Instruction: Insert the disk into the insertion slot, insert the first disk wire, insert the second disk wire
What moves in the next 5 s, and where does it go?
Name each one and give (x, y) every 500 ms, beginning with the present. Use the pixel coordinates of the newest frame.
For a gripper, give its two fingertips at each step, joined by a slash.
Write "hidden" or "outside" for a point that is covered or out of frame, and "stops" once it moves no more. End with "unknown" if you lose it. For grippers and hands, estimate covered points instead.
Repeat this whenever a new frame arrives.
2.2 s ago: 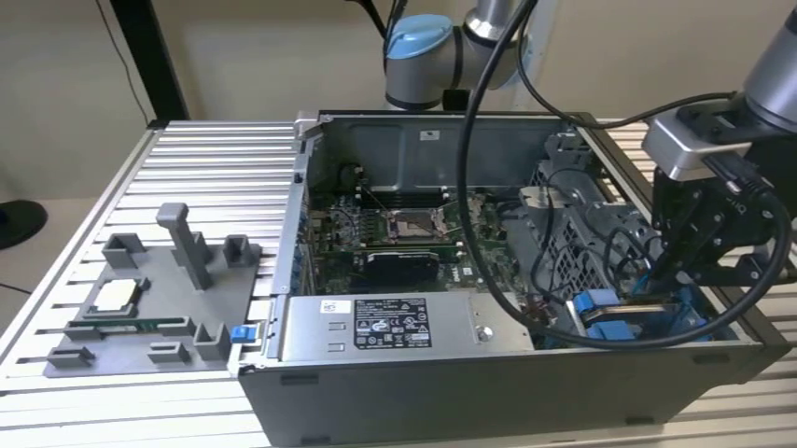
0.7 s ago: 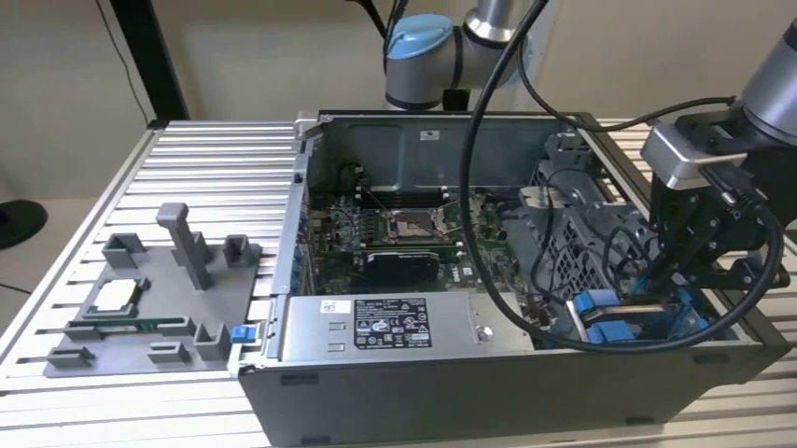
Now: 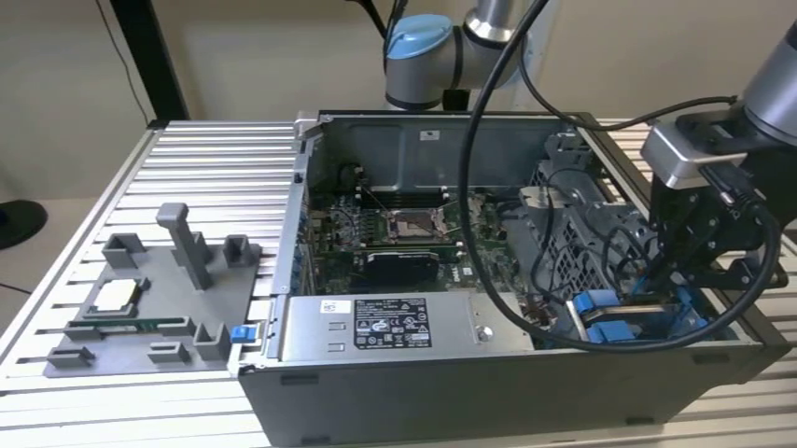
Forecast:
gripper: (658, 280)/(658, 280) (660, 282)/(660, 282) (660, 285)/(660, 285) (659, 286)/(659, 286) (658, 285)/(658, 285) (656, 288)/(656, 288) (654, 290)/(654, 290) (650, 294)/(650, 294) (640, 247)/(682, 323) (651, 231)/(696, 308) (656, 223)/(703, 301)

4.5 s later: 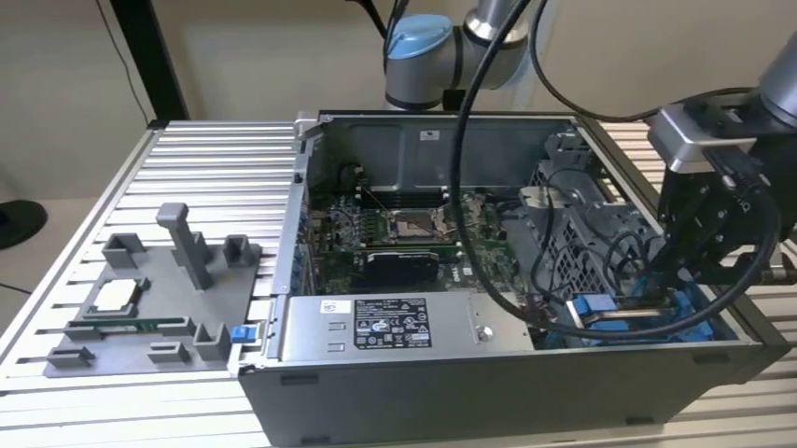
gripper: (651, 231)/(696, 308) (656, 223)/(703, 301) (658, 220)/(706, 298) (659, 220)/(707, 298) (665, 220)/(714, 297) (674, 219)/(724, 296) (680, 219)/(732, 296) stops

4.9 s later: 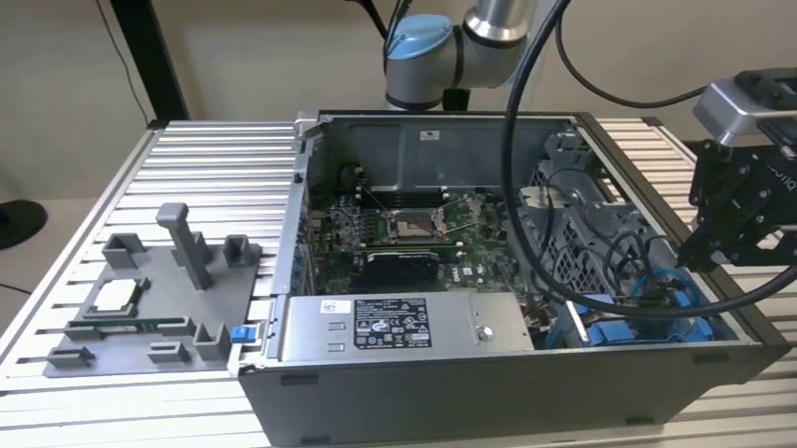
gripper: (681, 215)/(731, 291) (680, 215)/(730, 291) (679, 216)/(729, 291) (679, 217)/(729, 292) (679, 218)/(728, 293) (678, 216)/(727, 291) (679, 212)/(726, 288) (677, 208)/(721, 284) (687, 250)/(687, 250) (682, 247)/(682, 247) (680, 239)/(680, 239)

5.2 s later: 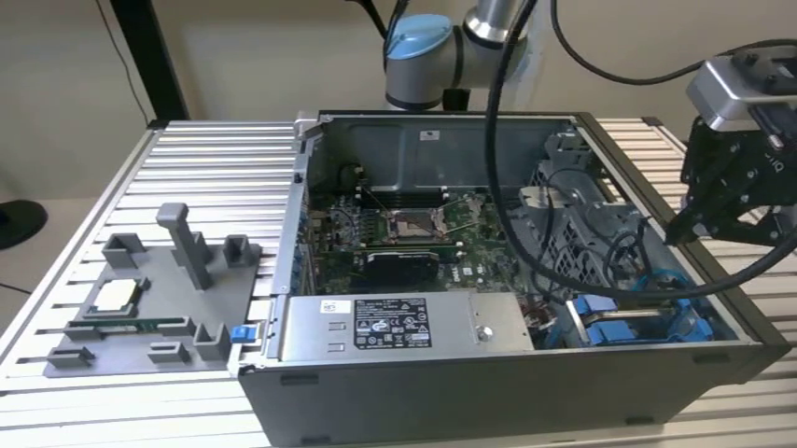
black power cable: (643, 244) (634, 239) (624, 239) (616, 240) (610, 241) (610, 243) (609, 244) stops
gripper: (679, 234)/(679, 234) (668, 228)/(668, 228) (645, 230)/(645, 230) (629, 233)/(629, 233) (621, 238)/(621, 238) (619, 242)/(619, 242) (619, 242)/(619, 242) (619, 242)/(619, 242) (618, 243)/(618, 243) (616, 248)/(616, 248) (615, 254)/(615, 254)

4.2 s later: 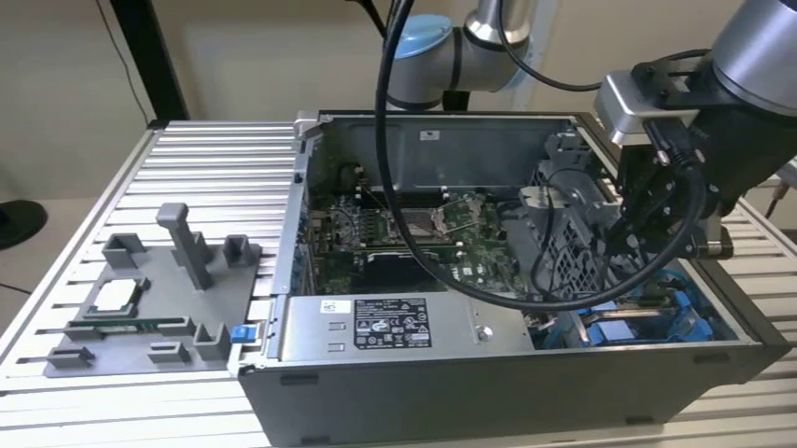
black power cable: (608, 246) (609, 249) (609, 251) (610, 253) (611, 255) (612, 258) (614, 260) (615, 262) stops
gripper: (617, 244)/(617, 244) (615, 250)/(615, 250) (616, 256)/(616, 256) (619, 257)/(619, 257) (620, 259)/(620, 259) (620, 259)/(620, 259) (623, 265)/(623, 265) (628, 274)/(628, 274) (634, 284)/(634, 284) stops

